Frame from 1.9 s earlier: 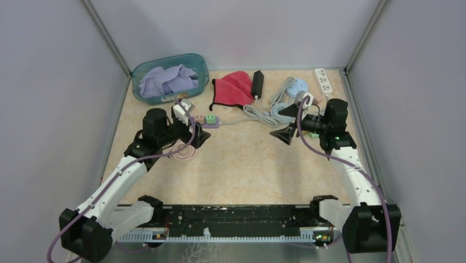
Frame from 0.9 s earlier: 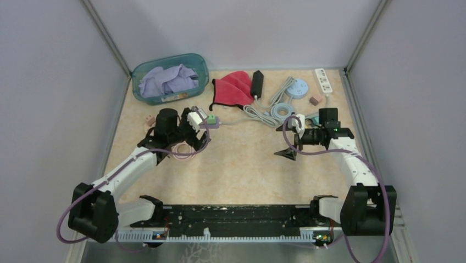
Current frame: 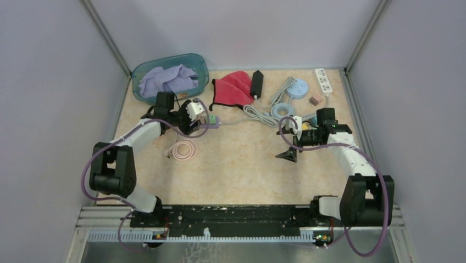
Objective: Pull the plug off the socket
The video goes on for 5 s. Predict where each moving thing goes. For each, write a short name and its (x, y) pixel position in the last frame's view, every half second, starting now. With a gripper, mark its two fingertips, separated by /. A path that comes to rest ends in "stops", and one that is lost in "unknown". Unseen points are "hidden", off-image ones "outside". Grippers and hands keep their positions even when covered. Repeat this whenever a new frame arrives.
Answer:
purple power strip: (202, 123) (202, 123) (203, 123) (225, 149) (233, 161) (237, 168) (234, 169) (234, 169) (236, 170) stops
green cube plug: (210, 119) (210, 119) (213, 120) (235, 146) (243, 156) (247, 163) (245, 163) stops
pinkish-brown cube plug: (199, 119) (199, 119) (202, 121) (224, 147) (231, 158) (235, 166) stops
bundled grey cable: (261, 116) (261, 116) (262, 116) (269, 123) (275, 129) (278, 132) stops
robot's left gripper: (194, 116)/(199, 128) (199, 114)/(201, 123) (203, 120)/(203, 124) (225, 145)/(225, 150) (236, 162)/(237, 167) (233, 154)/(239, 172) (223, 157)/(230, 176) (223, 161)/(230, 179) (232, 161)/(236, 174) (239, 168)/(240, 172) (239, 167)/(241, 173)
robot's right gripper: (275, 155)/(276, 134) (276, 156)/(276, 134) (276, 155)/(276, 133) (275, 155)/(276, 133) (265, 164)/(262, 142) (259, 169)/(254, 148) (249, 173)/(244, 155) (245, 168)/(243, 161) stops

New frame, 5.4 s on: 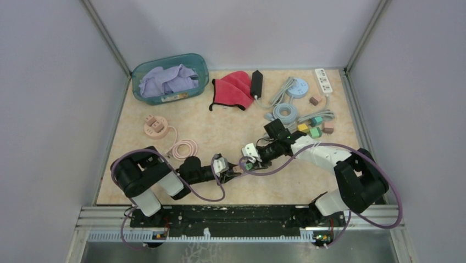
green cube plug: (248, 166) (248, 166) (249, 166) (251, 156) (257, 151) (264, 136) (271, 128) (279, 120) (275, 115) (261, 114) (255, 116)
robot's right gripper: (248, 170)/(246, 165) (248, 167)/(247, 162) (250, 170)/(248, 164) (249, 159)/(248, 153) (256, 153)/(256, 148) (262, 136)/(263, 131) (269, 120)/(272, 117) (278, 110)/(283, 110) (276, 115)/(280, 115) (256, 110)/(259, 109) (249, 112)/(262, 109)

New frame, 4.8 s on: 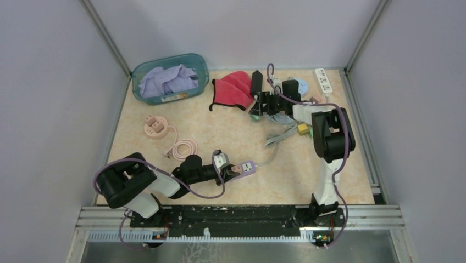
pinkish-brown cube plug: (236, 169) (234, 169) (234, 170) (234, 171) (235, 171) (237, 170) (239, 169) (241, 168) (242, 168) stops
robot's left gripper: (237, 168)/(239, 173) (236, 168)/(238, 173) (232, 167)/(237, 180) (226, 164)/(232, 180) (223, 168)/(228, 184) (224, 171)/(229, 186) (227, 169)/(232, 184) (230, 169)/(234, 181) (234, 170)/(237, 180) stops
robot's right gripper: (249, 112)/(261, 110) (253, 110)/(266, 101) (257, 147)/(258, 127) (245, 174)/(238, 153) (236, 181)/(231, 168) (234, 176)/(232, 171) (238, 174)/(235, 169) (241, 173)/(238, 168) stops

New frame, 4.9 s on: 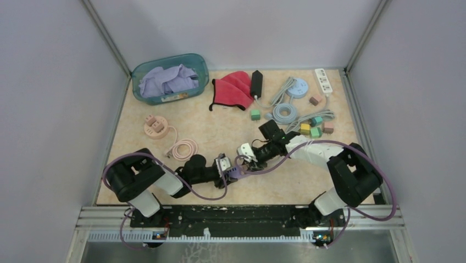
purple power strip: (245, 171) (245, 171) (245, 170) (245, 170) (245, 170) (246, 169) (246, 168) (247, 168) (246, 164) (246, 158) (245, 152)
pinkish-brown cube plug: (245, 167) (244, 167) (245, 166) (246, 164) (244, 165) (245, 150) (257, 129) (263, 124) stops
robot's left gripper: (234, 169)/(238, 179) (235, 169)/(238, 179) (235, 168)/(239, 178) (236, 167)/(240, 177) (235, 169)/(239, 179) (236, 169)/(239, 179) (236, 169)/(240, 179) (236, 169)/(240, 178) (236, 169)/(240, 178) (236, 169)/(240, 178) (234, 153)/(239, 161)
robot's right gripper: (244, 172)/(242, 167) (241, 170)/(240, 165) (244, 167)/(243, 162) (246, 168)/(244, 164) (241, 169)/(239, 164) (242, 155)/(242, 150) (256, 127)/(259, 124) (261, 124)/(266, 123) (263, 121)/(275, 120) (261, 115)/(271, 110) (260, 117)/(268, 108)

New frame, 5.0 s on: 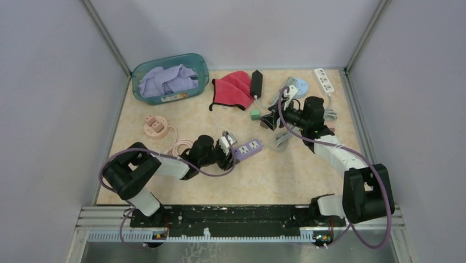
purple power strip: (245, 151) (242, 144) (239, 137) stops
round pink socket with plugs: (155, 126) (155, 126) (155, 126) (155, 126) (155, 126) (155, 126) (155, 126) (155, 126) (164, 132) (183, 146) (200, 154)
coiled pink cord: (183, 150) (183, 150) (183, 150) (183, 150) (183, 150) (183, 150) (183, 150) (183, 150) (192, 154) (215, 169) (234, 175)
robot's left gripper: (233, 152)/(239, 160) (224, 130)/(236, 139) (212, 121)/(227, 129) (188, 133)/(206, 132) (175, 138)/(191, 131) (173, 132)/(181, 126) (171, 134)/(178, 130) (173, 134)/(176, 132) (177, 134)/(177, 134) (206, 151)/(206, 151) (225, 157)/(225, 157)

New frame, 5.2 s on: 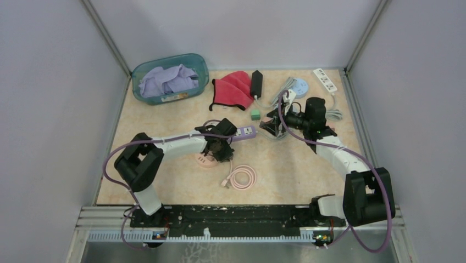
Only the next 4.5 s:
round pink socket with plugs: (208, 156) (209, 156) (209, 156) (209, 156) (209, 156) (208, 156) (208, 156) (209, 157) (218, 158) (233, 160)
coiled pink cord: (242, 177) (242, 178) (242, 178) (242, 178) (242, 178) (242, 178) (242, 177) (242, 176) (248, 175) (260, 177)
robot's left gripper: (230, 159)/(232, 158) (233, 157)/(242, 152) (225, 144)/(238, 142) (201, 135)/(221, 139) (191, 134)/(210, 138) (200, 141)/(207, 143) (201, 142)/(208, 144) (202, 145)/(206, 146) (208, 148)/(213, 148) (224, 153)/(229, 153)
robot's right gripper: (260, 125)/(267, 115) (260, 125)/(267, 116) (261, 125)/(267, 115) (261, 125)/(268, 115) (261, 125)/(267, 116) (261, 126)/(267, 116) (261, 126)/(267, 116) (261, 126)/(267, 116) (260, 126)/(266, 116) (257, 143)/(258, 129)

